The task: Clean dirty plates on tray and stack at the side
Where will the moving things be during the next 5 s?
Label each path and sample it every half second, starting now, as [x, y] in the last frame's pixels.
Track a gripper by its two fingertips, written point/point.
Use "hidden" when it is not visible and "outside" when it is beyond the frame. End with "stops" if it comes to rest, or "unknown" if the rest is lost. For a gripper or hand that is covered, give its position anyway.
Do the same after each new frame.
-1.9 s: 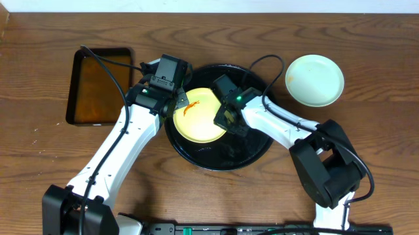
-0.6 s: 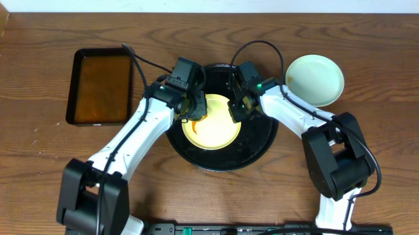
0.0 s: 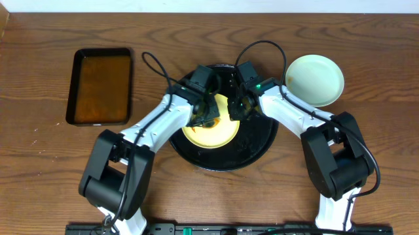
green and orange sponge: [207, 120] [209, 122] [189, 119] [191, 110] [196, 112] [192, 114] [189, 111] [196, 116] [190, 119] [188, 111] [187, 112]
robot's left gripper: [209, 115]/[210, 115] [208, 121]/[209, 121] [183, 119]/[184, 119] [199, 106]/[200, 105] [205, 113]/[206, 112] [188, 109]/[189, 108] [178, 100]/[179, 100] [200, 118]/[201, 118] [182, 117]/[184, 117] [172, 100]/[174, 100] [192, 117]/[193, 116]

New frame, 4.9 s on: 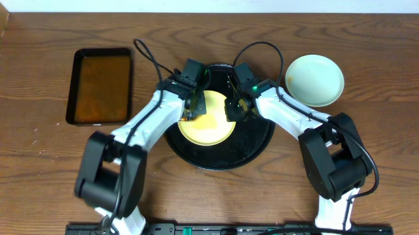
yellow plate: [207, 118] [207, 118] [206, 118] [206, 117] [206, 117] [211, 117] [213, 117] [213, 118] [219, 113] [234, 101] [241, 96]
green and orange sponge: [189, 113] [179, 109] [169, 106] [159, 102] [162, 103] stops
robot's left gripper: [191, 110]/[192, 110] [182, 117]/[183, 117] [164, 98]/[165, 97] [158, 95]/[159, 95] [161, 98]/[162, 98] stops
robot's right gripper: [234, 114]/[234, 114] [234, 114]/[234, 114] [234, 114]/[234, 114] [229, 116]/[243, 114] [234, 115]/[234, 115] [259, 89]/[259, 89] [244, 99]/[255, 97] [239, 117]/[241, 117] [252, 111]/[252, 111] [259, 90]/[259, 90] [262, 76]/[262, 76]

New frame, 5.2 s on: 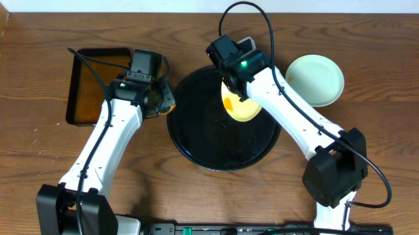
yellow plate: [243, 95] [249, 91] [256, 74] [255, 67] [249, 70] [278, 68] [310, 67] [319, 74] [314, 80] stops
robot's left gripper: [161, 100]/[162, 99] [161, 100]/[162, 99] [161, 100]/[162, 99] [161, 100]/[162, 99] [161, 100]/[162, 99] [161, 100]/[163, 99] [161, 100]/[163, 99] [161, 100]/[163, 100] [153, 84]/[154, 83] [112, 83]/[114, 83] [97, 91]/[116, 81]
robot's right gripper: [262, 75]/[262, 75] [262, 69]/[262, 69] [263, 58]/[263, 58] [257, 48]/[257, 48] [252, 52]/[252, 52] [283, 65]/[283, 65] [351, 68]/[351, 68] [339, 73]/[357, 81] [295, 80]/[317, 89] [228, 107]/[248, 105] [200, 126]/[223, 115]

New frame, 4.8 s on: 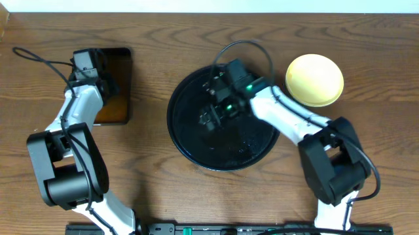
robot's left gripper: [91, 93]/[110, 84] [85, 68]/[106, 56] [93, 94]/[114, 80] [98, 115]/[124, 99] stops
robot's right gripper: [199, 122]/[222, 112] [205, 109]/[231, 96] [222, 114]/[251, 97] [248, 135]/[281, 116] [251, 140]/[283, 122] [251, 140]/[283, 122] [255, 138]/[288, 121] [273, 134]/[304, 122] [282, 140]/[313, 128] [298, 136]/[332, 131] [300, 136]/[335, 130]

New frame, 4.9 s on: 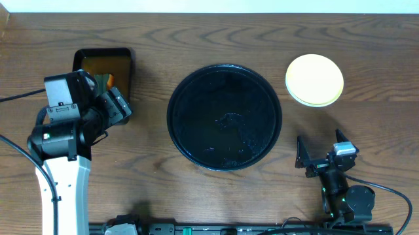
robot's left gripper: [98, 115]/[125, 99] [98, 115]/[125, 99] [98, 115]/[125, 99] [111, 133]/[139, 121] [133, 146]/[158, 142] [135, 147]/[160, 145] [133, 146]/[158, 144] [130, 138]/[157, 137] [128, 135]/[156, 135] stops

